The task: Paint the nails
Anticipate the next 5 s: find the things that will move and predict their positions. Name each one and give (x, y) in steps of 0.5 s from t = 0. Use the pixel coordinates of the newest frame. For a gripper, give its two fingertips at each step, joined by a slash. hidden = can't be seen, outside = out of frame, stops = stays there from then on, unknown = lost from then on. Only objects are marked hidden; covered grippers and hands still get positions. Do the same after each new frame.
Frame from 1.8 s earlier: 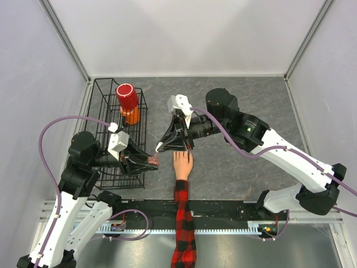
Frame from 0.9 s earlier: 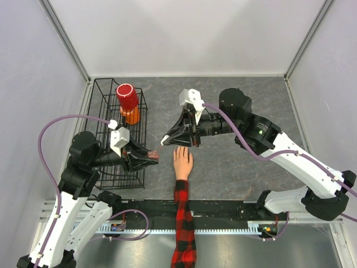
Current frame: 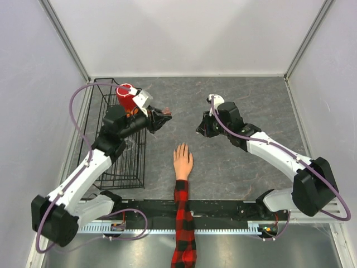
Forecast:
pink nail polish bottle: (166, 112) (171, 107) (175, 101) (176, 94) (178, 91) (178, 89) stops
white nail polish brush cap: (199, 131) (197, 138) (199, 142) (196, 140) (197, 147) (195, 147) (194, 147) stops
robot's left gripper: (169, 114)/(171, 116) (174, 109)/(176, 111) (178, 101)/(180, 103) (177, 97)/(180, 98) (180, 94)/(183, 95) (181, 90)/(184, 92) (181, 92)/(183, 93) stops
robot's right gripper: (198, 130)/(200, 129) (196, 136)/(198, 136) (198, 140)/(200, 140) (196, 138)/(198, 138) (196, 148)/(198, 148) (196, 148)/(197, 148) (194, 146)/(196, 146) stops

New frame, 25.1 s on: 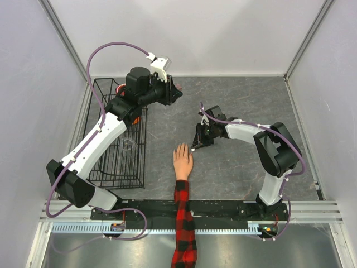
pink nail polish bottle: (178, 88) (178, 88) (178, 88) (178, 88) (178, 89) (178, 89) (178, 89) (178, 90) (177, 101) (180, 130) (178, 139)
white nail polish brush cap: (193, 149) (193, 148) (193, 147) (194, 147) (194, 148) (194, 149) (194, 149) (195, 145) (195, 124) (193, 115) (189, 123)
robot's left gripper: (179, 92)/(182, 93) (179, 92)/(182, 93) (179, 92)/(182, 93) (179, 93)/(182, 94) (179, 93)/(182, 94) (179, 93)/(182, 94) (179, 93)/(182, 94) (179, 93)/(182, 94) (179, 105)/(181, 107) (183, 134)/(184, 137) (182, 142)/(182, 146)
robot's right gripper: (193, 147)/(195, 148) (192, 146)/(194, 146) (192, 144)/(193, 144) (193, 146)/(195, 146) (193, 147)/(195, 147) (194, 148)/(195, 148) (194, 148)/(196, 148) (195, 147)/(197, 147) (198, 120)/(200, 120) (191, 114)/(194, 113) (188, 124)/(190, 122)

